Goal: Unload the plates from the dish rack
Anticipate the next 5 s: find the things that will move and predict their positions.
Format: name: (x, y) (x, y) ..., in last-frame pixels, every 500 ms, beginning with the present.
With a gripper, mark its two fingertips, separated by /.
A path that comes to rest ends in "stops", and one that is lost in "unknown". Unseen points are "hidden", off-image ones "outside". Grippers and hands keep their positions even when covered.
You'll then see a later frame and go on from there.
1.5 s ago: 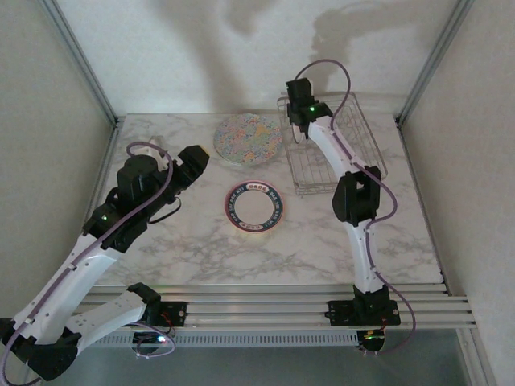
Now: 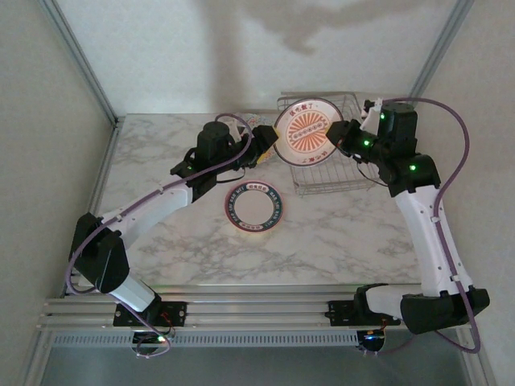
white plate with orange sunburst: (308, 132) (300, 138) (286, 145) (249, 199) (246, 212) (250, 210) (253, 207) stops
robot's left gripper: (269, 148)/(280, 136) (276, 141)/(278, 139) (264, 147)/(265, 146) (229, 200)/(230, 199) (226, 213)/(227, 212) (231, 209)/(234, 207) (227, 209)/(237, 202) (212, 203)/(235, 190) (163, 184)/(188, 165) (135, 197)/(163, 182) (129, 192)/(157, 179)
robot's right gripper: (327, 131)/(328, 132) (317, 136)/(318, 138) (317, 139)/(332, 152) (305, 206)/(330, 200) (295, 215)/(320, 204) (291, 216)/(317, 205) (290, 214)/(317, 204) (300, 208)/(330, 201) (355, 193)/(387, 203) (345, 202)/(374, 205) (338, 190)/(364, 192)

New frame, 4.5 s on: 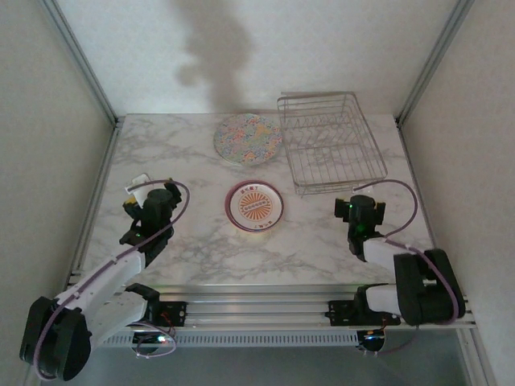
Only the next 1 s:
robot's right gripper: (345, 200)/(373, 203) (337, 190)/(364, 192) (337, 189)/(364, 191)

